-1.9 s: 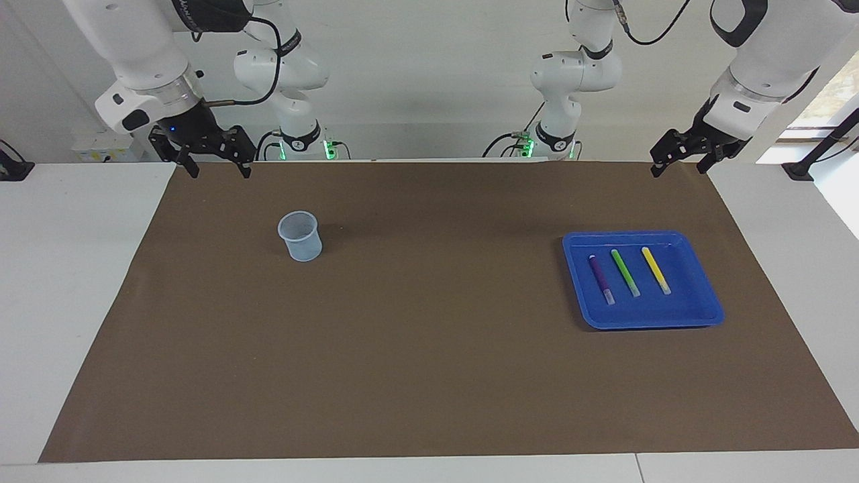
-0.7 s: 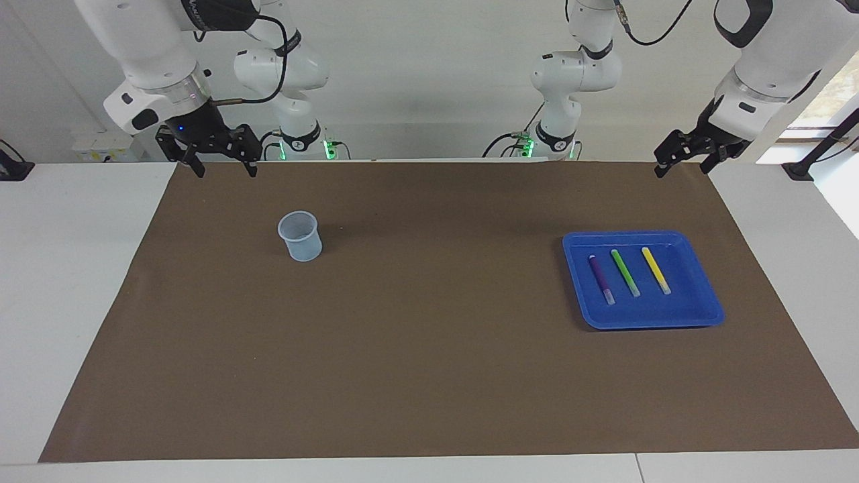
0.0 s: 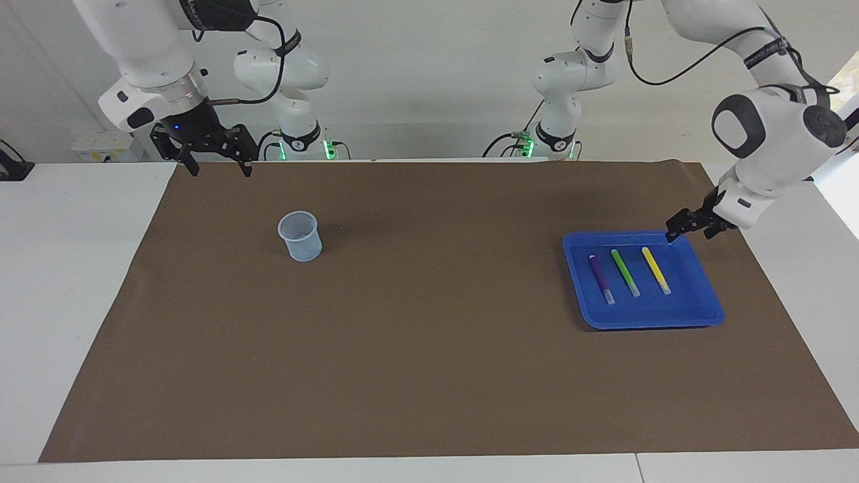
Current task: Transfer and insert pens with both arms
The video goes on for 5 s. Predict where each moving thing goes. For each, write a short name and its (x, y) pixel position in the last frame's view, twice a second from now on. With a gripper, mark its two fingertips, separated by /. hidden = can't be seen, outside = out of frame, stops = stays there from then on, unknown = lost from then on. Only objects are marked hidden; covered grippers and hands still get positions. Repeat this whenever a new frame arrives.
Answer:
yellow pen: (656, 271) (656, 271) (656, 271) (656, 271) (657, 271) (655, 261) (619, 226) (533, 186) (464, 174) (437, 168) (434, 166)
robot's left gripper: (671, 237)/(707, 234) (648, 276)/(681, 275) (647, 276)/(677, 275) (650, 276)/(669, 275) (656, 276)/(662, 276) (658, 267)/(664, 266) (621, 232)/(624, 228) (534, 193)/(535, 187) (467, 180)/(467, 173) (433, 173)/(431, 167) (437, 171)/(436, 164)
robot's right gripper: (198, 171)/(247, 172) (198, 171)/(247, 172) (198, 171)/(247, 172) (198, 171)/(247, 172) (209, 168)/(256, 167) (237, 165)/(278, 158) (265, 158)/(306, 148) (314, 144)/(351, 130) (348, 139)/(380, 128) (388, 135)/(421, 124) (403, 148)/(432, 137)

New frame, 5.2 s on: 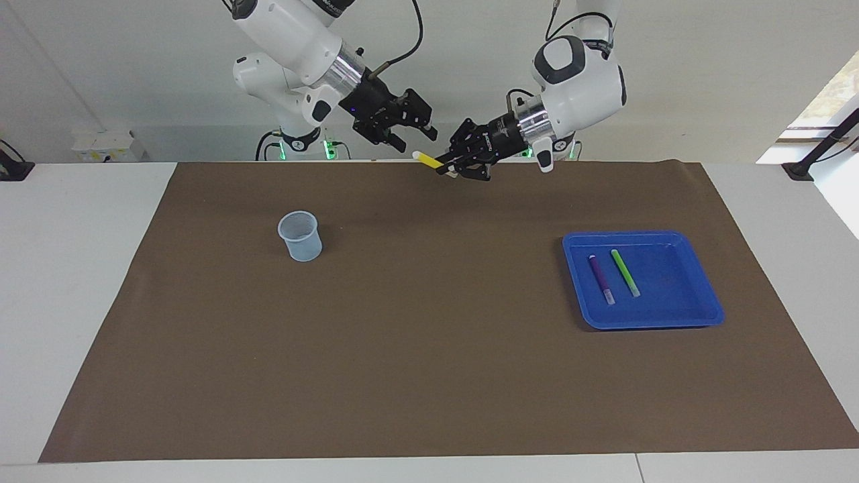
yellow pen: (435, 165) (436, 164) (436, 164) (436, 163) (425, 158) (382, 152) (314, 165) (288, 195) (297, 219) (299, 237) (299, 237)
robot's left gripper: (437, 171)/(436, 164) (437, 170)/(436, 163) (438, 168)/(436, 161) (439, 169)/(438, 162) (440, 170)/(437, 157) (456, 181)/(444, 143) (480, 193)/(466, 156) (498, 202)/(495, 173) (539, 212)/(553, 192) (580, 216)/(611, 207) (623, 253)/(658, 250)
robot's right gripper: (410, 148)/(437, 137) (413, 152)/(433, 144) (414, 158)/(431, 151) (419, 158)/(426, 155) (419, 156)/(425, 154) (382, 149)/(390, 146) (307, 162)/(315, 158) (287, 203)/(295, 199) (295, 215)/(302, 212) (272, 202)/(307, 187) (315, 156)/(351, 132)

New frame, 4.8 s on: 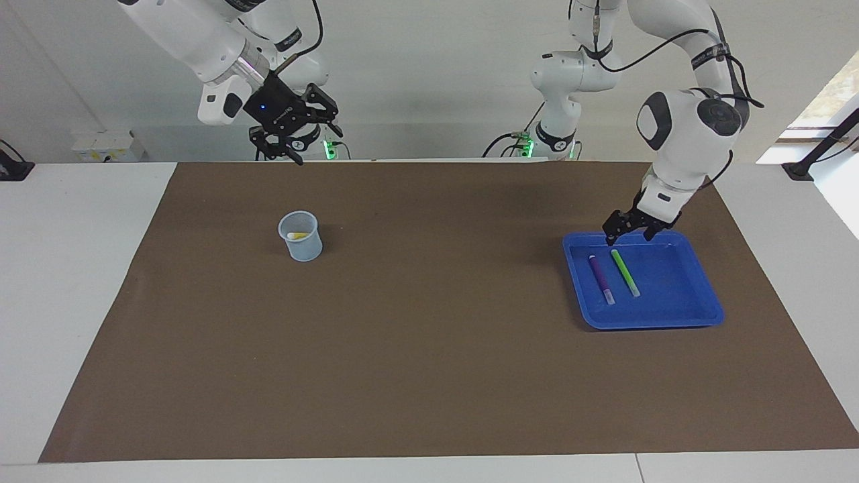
green pen: (625, 272) (625, 272) (625, 272) (625, 272) (630, 272) (636, 268) (598, 224) (538, 182) (496, 166) (486, 151) (477, 149)
robot's left gripper: (609, 243)/(644, 238) (629, 270)/(664, 269) (618, 281)/(649, 280) (626, 283)/(640, 283) (631, 285)/(637, 285) (637, 271)/(643, 271) (606, 238)/(610, 235) (539, 192)/(540, 187) (493, 171)/(493, 165) (492, 160)/(491, 154) (484, 160)/(483, 154)
robot's right gripper: (299, 163)/(336, 136) (323, 150)/(356, 130) (351, 143)/(379, 132) (363, 138)/(391, 128) (364, 137)/(392, 128) (370, 138)/(399, 127) (376, 137)/(406, 126) (401, 132)/(431, 121) (444, 126)/(475, 114) (450, 140)/(479, 129) (461, 137)/(484, 128)

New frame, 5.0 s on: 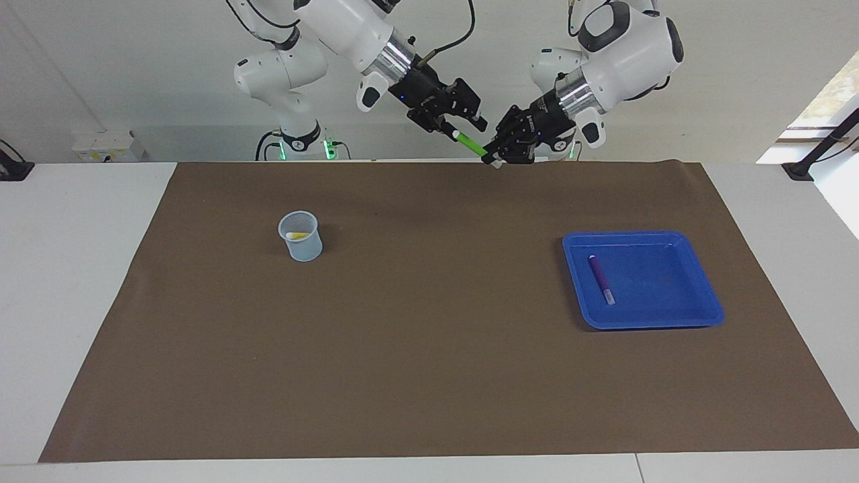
green pen: (476, 149) (476, 149) (477, 150) (478, 152) (476, 155) (455, 157) (360, 175) (307, 198) (299, 209) (297, 228) (297, 235)
robot's left gripper: (484, 160)/(483, 154) (484, 161)/(483, 155) (484, 162)/(483, 156) (487, 163)/(486, 157) (489, 169)/(485, 151) (521, 183)/(509, 150) (550, 192)/(548, 167) (584, 209)/(593, 187) (609, 236)/(630, 220) (605, 270)/(635, 261) (596, 276)/(627, 272)
robot's right gripper: (462, 137)/(484, 128) (464, 138)/(480, 132) (460, 141)/(475, 135) (462, 143)/(469, 141) (461, 144)/(468, 142) (416, 149)/(423, 146) (331, 176)/(339, 173) (294, 198)/(301, 194) (294, 209)/(302, 205) (281, 212)/(311, 196) (306, 160)/(343, 133)

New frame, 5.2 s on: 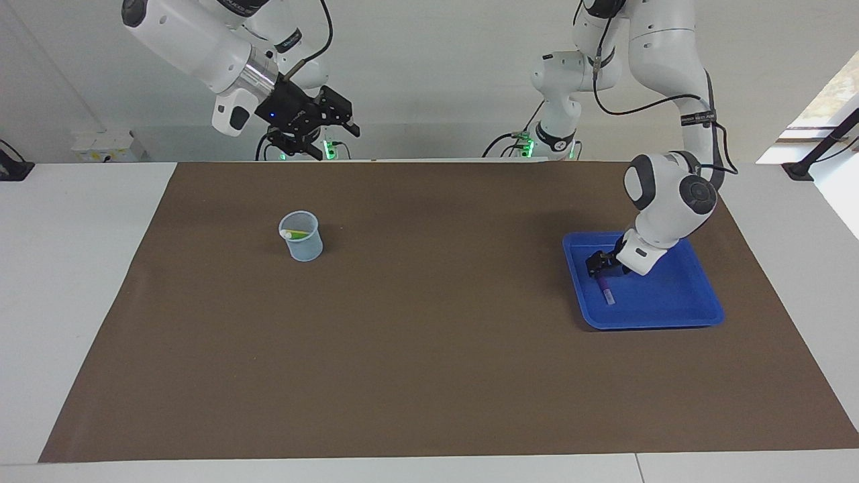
purple pen: (601, 279) (601, 279) (603, 280) (604, 280) (608, 276) (617, 233) (599, 208) (521, 154) (499, 153) (492, 153) (491, 153)
robot's left gripper: (592, 276)/(624, 273) (588, 278)/(615, 278) (593, 281)/(611, 281) (600, 282)/(606, 282) (607, 280)/(613, 280) (619, 242)/(625, 241) (585, 185)/(588, 181) (516, 158)/(517, 153) (490, 156)/(489, 150) stops
robot's right gripper: (319, 156)/(354, 133) (351, 150)/(384, 135) (370, 146)/(403, 133) (376, 144)/(408, 132) (384, 142)/(415, 130) (389, 140)/(420, 129) (392, 139)/(423, 128) (423, 131)/(455, 121) (455, 126)/(488, 115) (450, 135)/(484, 123) (457, 143)/(483, 134)

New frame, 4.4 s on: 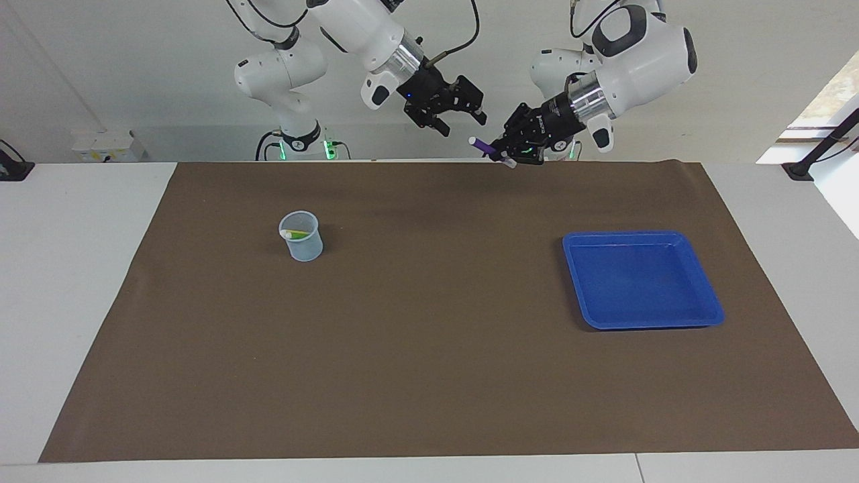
purple pen: (493, 153) (491, 153) (490, 153) (488, 153) (487, 152) (487, 153) (472, 157) (403, 169) (325, 184) (305, 208) (308, 223)
robot's left gripper: (492, 157)/(490, 151) (491, 158)/(490, 152) (489, 159)/(488, 152) (488, 159)/(487, 153) (488, 159)/(487, 153) (488, 159)/(486, 153) (487, 163)/(484, 148) (506, 178)/(501, 146) (543, 187)/(546, 162) (596, 191)/(613, 170) (638, 165)/(677, 155)
robot's right gripper: (450, 132)/(484, 121) (455, 143)/(483, 133) (460, 145)/(485, 136) (468, 146)/(483, 140) (467, 147)/(483, 142) (473, 148)/(479, 146) (467, 152)/(473, 150) (376, 170)/(383, 167) (307, 188)/(314, 184) (306, 208)/(312, 204) (314, 218)/(319, 214)

